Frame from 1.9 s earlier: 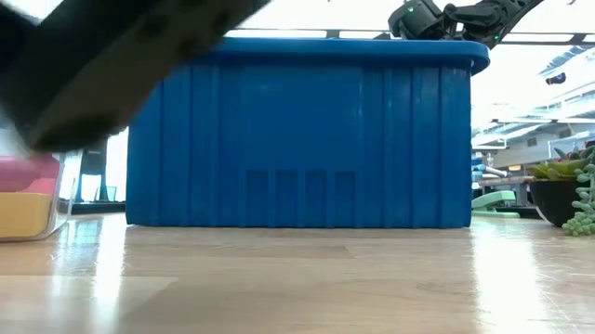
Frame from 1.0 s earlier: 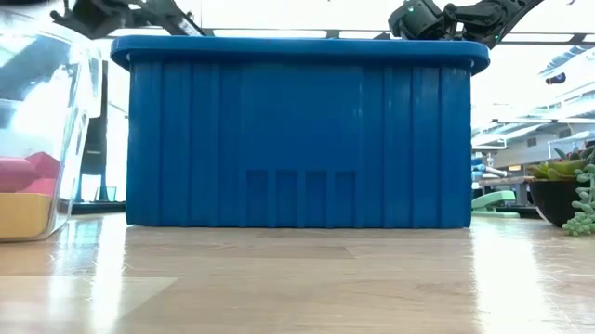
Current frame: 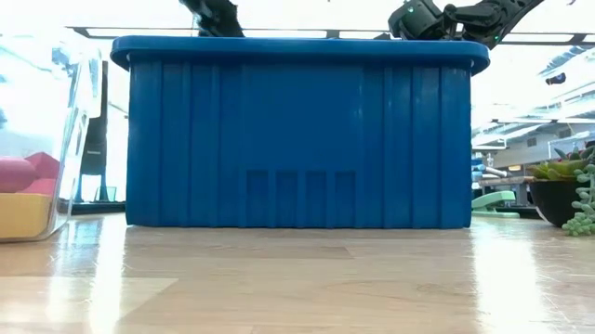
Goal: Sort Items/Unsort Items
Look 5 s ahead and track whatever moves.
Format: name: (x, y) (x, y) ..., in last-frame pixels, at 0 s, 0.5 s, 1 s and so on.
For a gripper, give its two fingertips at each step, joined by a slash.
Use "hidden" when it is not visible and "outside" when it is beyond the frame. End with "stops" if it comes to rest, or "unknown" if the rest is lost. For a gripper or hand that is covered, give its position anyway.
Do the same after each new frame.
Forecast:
large blue plastic bin: (299, 133) (299, 133) (299, 133) (299, 133) (299, 133) (299, 133) (299, 133) (299, 124) (306, 85) (308, 67) (309, 60)
clear plastic container: (23, 130) (26, 130) (44, 132) (54, 133) (54, 133) (54, 133) (54, 133) (54, 133) (48, 132) (37, 130) (37, 130)
red cylinder block: (5, 174) (5, 174) (24, 176) (36, 177) (36, 177) (36, 177) (36, 177) (36, 177) (30, 177) (19, 175) (19, 175)
left gripper: (234, 60)/(244, 60) (136, 93)/(146, 88) (92, 109)/(103, 102) (141, 84)/(158, 80) (211, 52)/(232, 49) (203, 55)/(220, 52) (194, 62)/(207, 56) (185, 67)/(194, 52) (189, 8)/(197, 0) outside outside
right gripper: (367, 88)/(379, 91) (367, 88)/(379, 91) (366, 84)/(378, 88) (352, 68)/(369, 74) (341, 50)/(361, 60) (362, 56)/(379, 64) (384, 66)/(394, 67) (400, 75)/(399, 55) (394, 13)/(394, 0) outside outside

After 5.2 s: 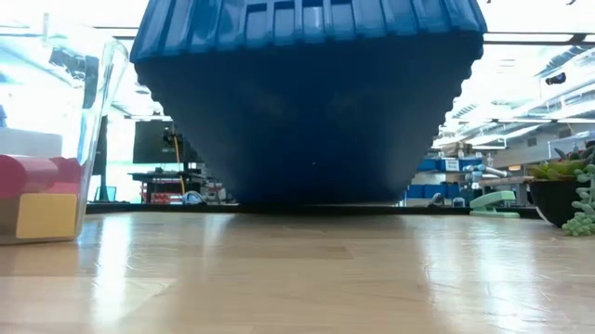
large blue plastic bin: (309, 58) (314, 85) (320, 112) (325, 129) (329, 137) stops
left gripper: outside outside (218, 74)/(229, 50) (218, 64)/(226, 50) (218, 48)/(224, 47) (227, 38)/(234, 36) (232, 39)/(238, 37) (234, 37)/(240, 35) (238, 36)/(246, 34) (257, 32)/(263, 26) (287, 13)/(284, 5)
right gripper: outside outside (421, 80)/(416, 56) (393, 64)/(394, 49) (350, 50)/(360, 48) (327, 74)/(344, 79) outside outside outside (303, 60)/(311, 64) (292, 22)/(294, 4)

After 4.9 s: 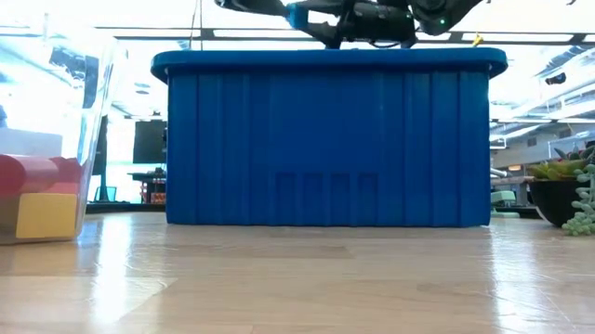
small blue block: (297, 16) (289, 2) (288, 4) (290, 6) hidden hidden hidden (166, 6) (43, 32) hidden hidden
left gripper: (287, 13)/(284, 5) outside outside outside (292, 11)/(287, 0) (293, 0)/(288, 0) (223, 8)/(235, 0) (153, 16)/(181, 0) (32, 42)/(63, 50) (30, 41)/(76, 67) outside
right gripper: (294, 25)/(296, 6) (284, 9)/(288, 0) (285, 14)/(289, 0) (287, 10)/(292, 0) (286, 1)/(292, 0) (284, 3)/(290, 0) (291, 9)/(298, 0) (298, 15)/(307, 0) (297, 27)/(304, 6) (297, 43)/(302, 29) (297, 53)/(301, 50)

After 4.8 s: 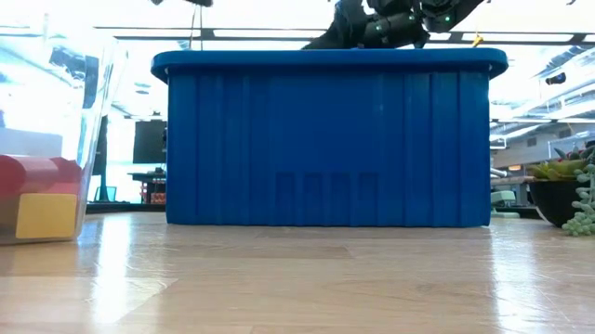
left gripper: outside outside (268, 88)/(284, 82) (268, 88)/(284, 82) (268, 88)/(284, 82) (268, 88)/(284, 82) (268, 88)/(284, 82) (268, 88)/(284, 82) (270, 88)/(285, 82) (282, 80)/(297, 73) outside

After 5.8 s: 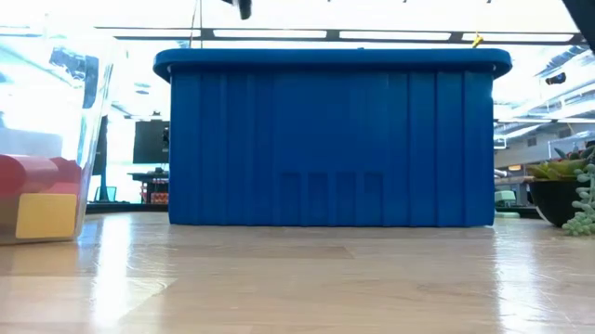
right gripper: outside outside outside (265, 72)/(279, 77) (279, 97)/(297, 102) outside outside outside outside outside outside

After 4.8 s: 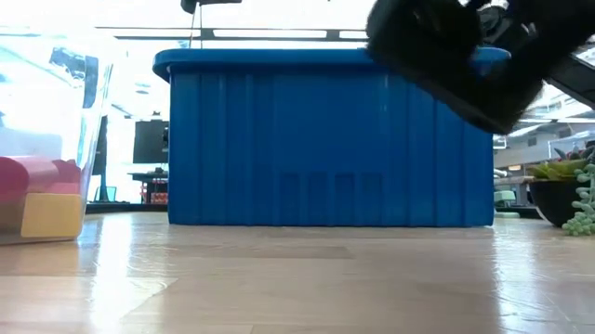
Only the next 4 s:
red cylinder block: (20, 177) (20, 177) (20, 177) (20, 177) (20, 177) (20, 177) (26, 176) (39, 173) (39, 173)
right gripper: outside outside outside outside (191, 3)/(193, 0) (142, 1)/(150, 0) (117, 9)/(126, 3) (178, 32)/(172, 11) (270, 74)/(284, 79)

